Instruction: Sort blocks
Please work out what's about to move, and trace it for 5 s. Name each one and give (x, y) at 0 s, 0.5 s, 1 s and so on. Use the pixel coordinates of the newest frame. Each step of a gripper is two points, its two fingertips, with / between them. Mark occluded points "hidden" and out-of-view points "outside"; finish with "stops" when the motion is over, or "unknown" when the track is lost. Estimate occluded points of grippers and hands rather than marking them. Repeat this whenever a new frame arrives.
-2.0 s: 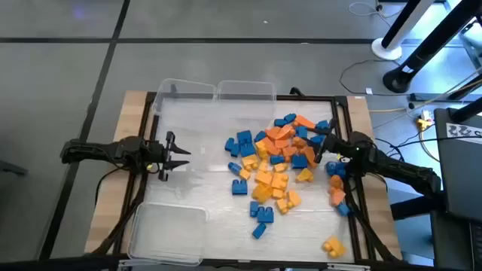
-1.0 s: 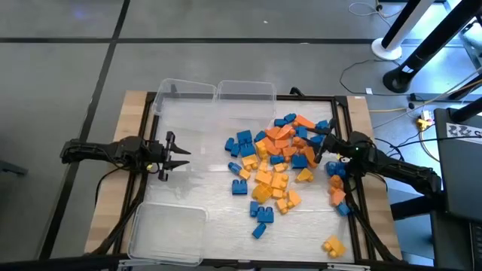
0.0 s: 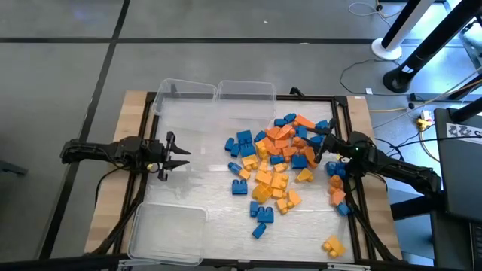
robot's left gripper: (191, 155)/(190, 162) (190, 153)/(188, 160) (185, 143)/(184, 150) (196, 140)/(195, 147) (233, 157)/(231, 164) (249, 173)/(247, 180) (238, 167)/(238, 173) (238, 164)/(238, 170) (240, 163)/(240, 172) stops

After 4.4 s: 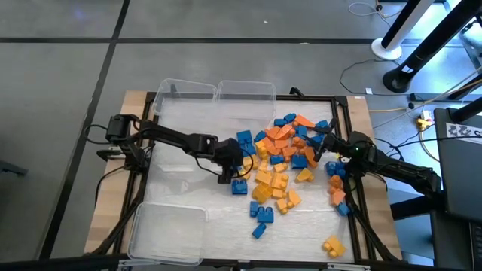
small rounded blue block: (234, 168) hidden hidden hidden hidden (228, 169) (206, 201) (194, 218) (185, 227) (182, 227) (179, 226)
robot's left gripper: (240, 162)/(239, 172) (240, 165)/(237, 174) (236, 165)/(234, 174) (235, 168)/(234, 173) (229, 167)/(227, 172) (231, 166)/(230, 172) (206, 206)/(204, 213) (187, 226)/(187, 234) (181, 221)/(184, 230) (181, 221)/(183, 231) (196, 198)/(196, 209)
robot's right gripper: (302, 135)/(306, 128) (302, 135)/(306, 128) (302, 135)/(306, 128) (302, 135)/(306, 128) (302, 135)/(306, 128) (301, 138)/(304, 130) (301, 139)/(304, 132) (302, 141)/(304, 133) (296, 143)/(296, 134) (286, 157)/(283, 149) (279, 190)/(275, 183)

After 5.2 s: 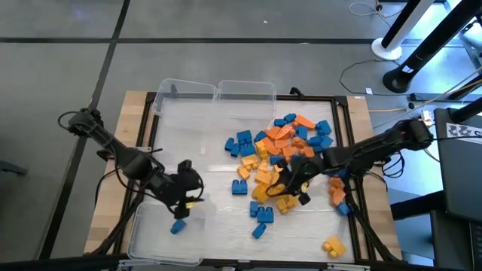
rounded yellow block: (261, 193) (260, 193) (258, 193) (256, 193) (255, 193) (253, 181) (252, 153) (251, 124) (256, 95) (250, 108) (250, 109)
robot's left gripper: (205, 187)/(205, 198) (213, 168)/(214, 179) (216, 164)/(217, 175) (216, 164)/(217, 175) (216, 164)/(217, 175) (216, 164)/(218, 175) (220, 168)/(222, 179) (223, 172)/(224, 182) (229, 175)/(230, 186) stops
robot's right gripper: (278, 195)/(273, 188) (271, 198)/(267, 191) (267, 199)/(263, 192) (268, 198)/(265, 192) (263, 198)/(262, 196) (257, 197)/(256, 196) (255, 178)/(255, 178) (259, 127)/(259, 127) (262, 101)/(262, 100) (266, 101)/(262, 93) (265, 101)/(262, 93)

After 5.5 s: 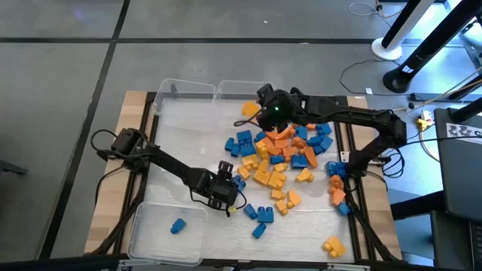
square blue block: (236, 184) (239, 183) (241, 184) (244, 186) (246, 185) (242, 171) (227, 151) (205, 200) (194, 229) (188, 230) (189, 226)
robot's left gripper: (232, 178)/(229, 187) (236, 174)/(233, 182) (238, 176)/(237, 178) (239, 178)/(239, 178) (242, 176)/(242, 176) (237, 159)/(237, 159) (219, 145)/(219, 145) (201, 194)/(201, 194) (189, 221)/(189, 221) (180, 224)/(180, 224) (177, 224)/(179, 229)
robot's right gripper: (261, 110)/(257, 102) (262, 133)/(258, 125) (275, 161)/(270, 153) (285, 174)/(280, 165) (289, 169)/(286, 161) (290, 168)/(286, 160) (288, 169)/(285, 161) (286, 171)/(282, 163) (287, 182)/(281, 175) (286, 186)/(279, 179) (286, 186)/(279, 179)

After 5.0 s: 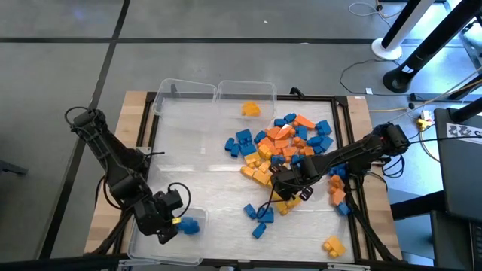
square yellow block: (277, 180) (277, 180) (276, 181) (276, 181) (275, 181) (273, 180) (269, 178) (253, 138) (254, 97) (255, 99) (259, 108)
robot's left gripper: (177, 224)/(179, 229) (177, 224)/(179, 229) (178, 223)/(180, 228) (180, 222)/(181, 227) (180, 222)/(181, 227) (183, 218)/(184, 224) (193, 215)/(192, 221) (207, 188)/(208, 195) (218, 171)/(219, 178) (226, 161)/(227, 167) (240, 181)/(239, 188)
robot's right gripper: (286, 186)/(279, 179) (285, 185)/(278, 180) (285, 185)/(278, 180) (286, 180)/(279, 175) (285, 180)/(280, 176) (285, 180)/(280, 176) (277, 176)/(272, 173) (264, 138)/(259, 134) (261, 102)/(258, 96) (262, 102)/(259, 97) (268, 97)/(264, 87)

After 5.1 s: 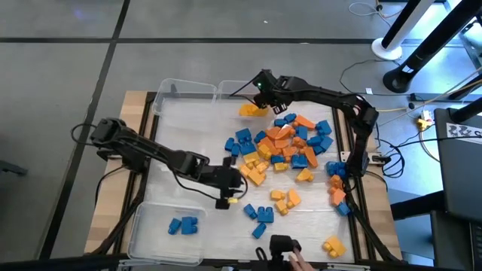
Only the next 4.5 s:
robot's left gripper: (244, 185)/(243, 191) (257, 186)/(255, 196) (258, 185)/(256, 195) (258, 198)/(254, 207) (259, 208)/(254, 216) (255, 210)/(249, 217) (255, 208)/(249, 215) (254, 206)/(248, 213) (251, 206)/(246, 212) (251, 204)/(248, 209)
robot's right gripper: (271, 96)/(266, 85) (276, 94)/(273, 84) (285, 103)/(283, 92) (284, 113)/(282, 102) (281, 121)/(278, 109) (280, 124)/(277, 112) (280, 124)/(277, 112) (280, 124)/(277, 112) (280, 124)/(277, 112) (287, 139)/(282, 127)

